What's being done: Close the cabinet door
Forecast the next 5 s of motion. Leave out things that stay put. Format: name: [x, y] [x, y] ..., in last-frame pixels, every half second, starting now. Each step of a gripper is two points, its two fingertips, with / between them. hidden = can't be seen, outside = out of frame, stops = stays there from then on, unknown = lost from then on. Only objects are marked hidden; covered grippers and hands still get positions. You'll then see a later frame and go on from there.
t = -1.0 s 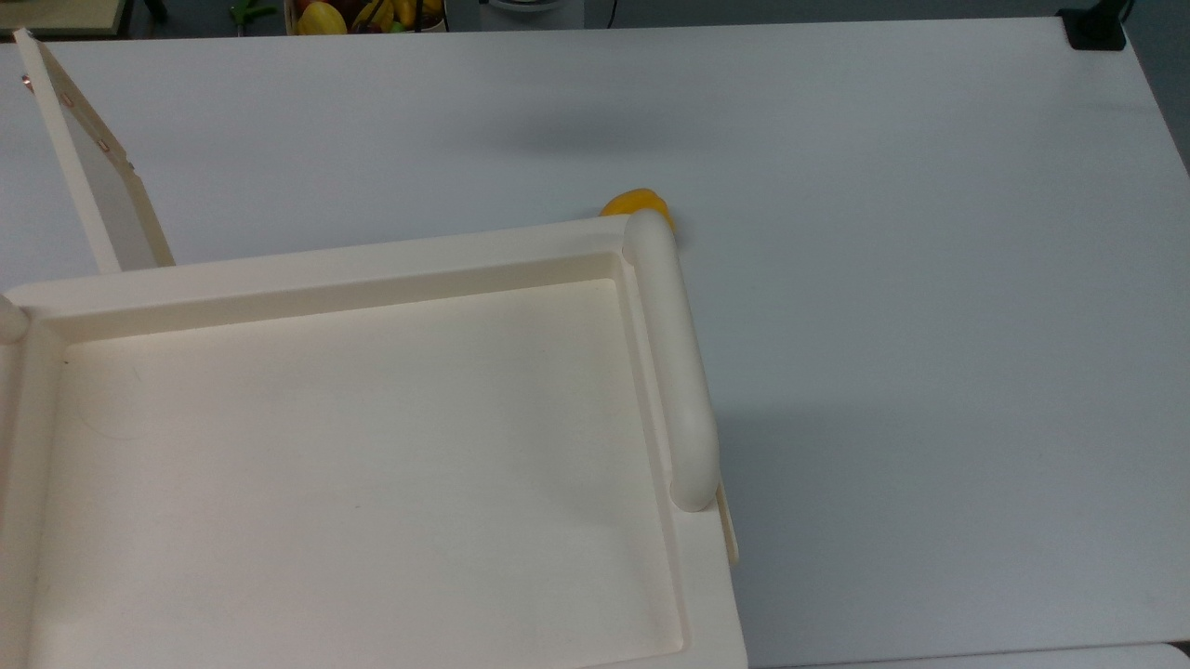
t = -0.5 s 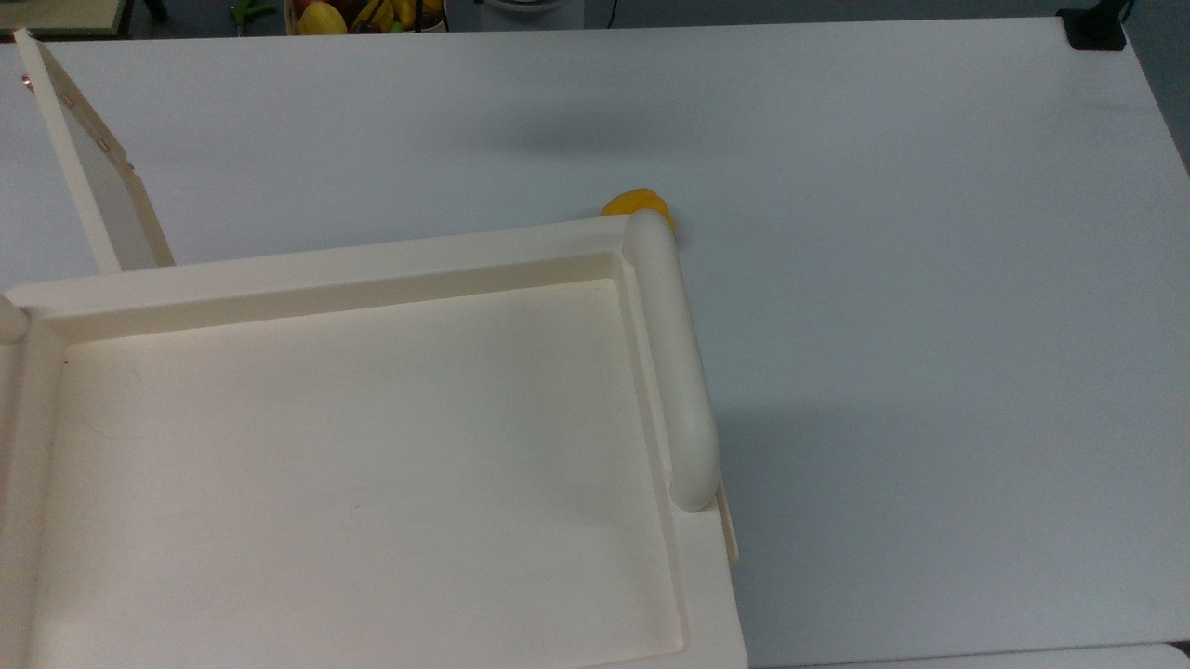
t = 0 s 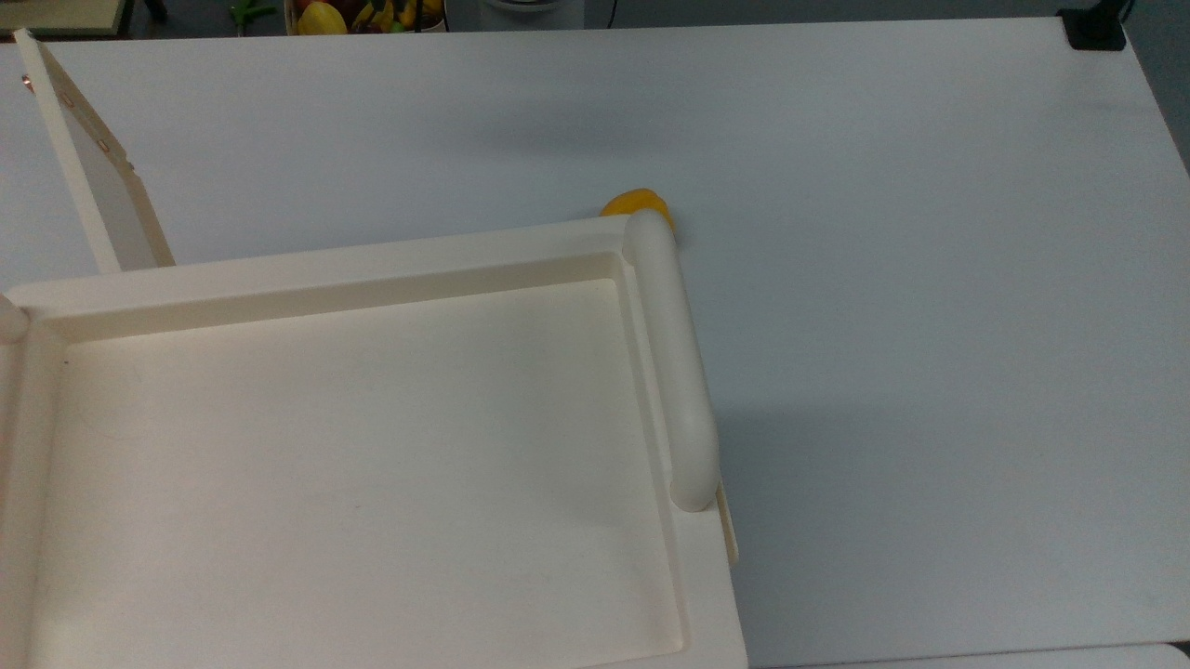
cream cabinet door: [115, 204] [115, 204] [115, 204] [121, 203] [167, 197] [231, 192] [294, 207] [355, 264] hidden hidden hidden
gripper: [385, 16]/[407, 17] outside outside outside [41, 168]/[41, 168] [178, 207]/[178, 207] [281, 233]/[282, 233] [329, 297]/[330, 297] [356, 341]/[357, 341] [378, 358]/[379, 358] [383, 365]/[384, 365]

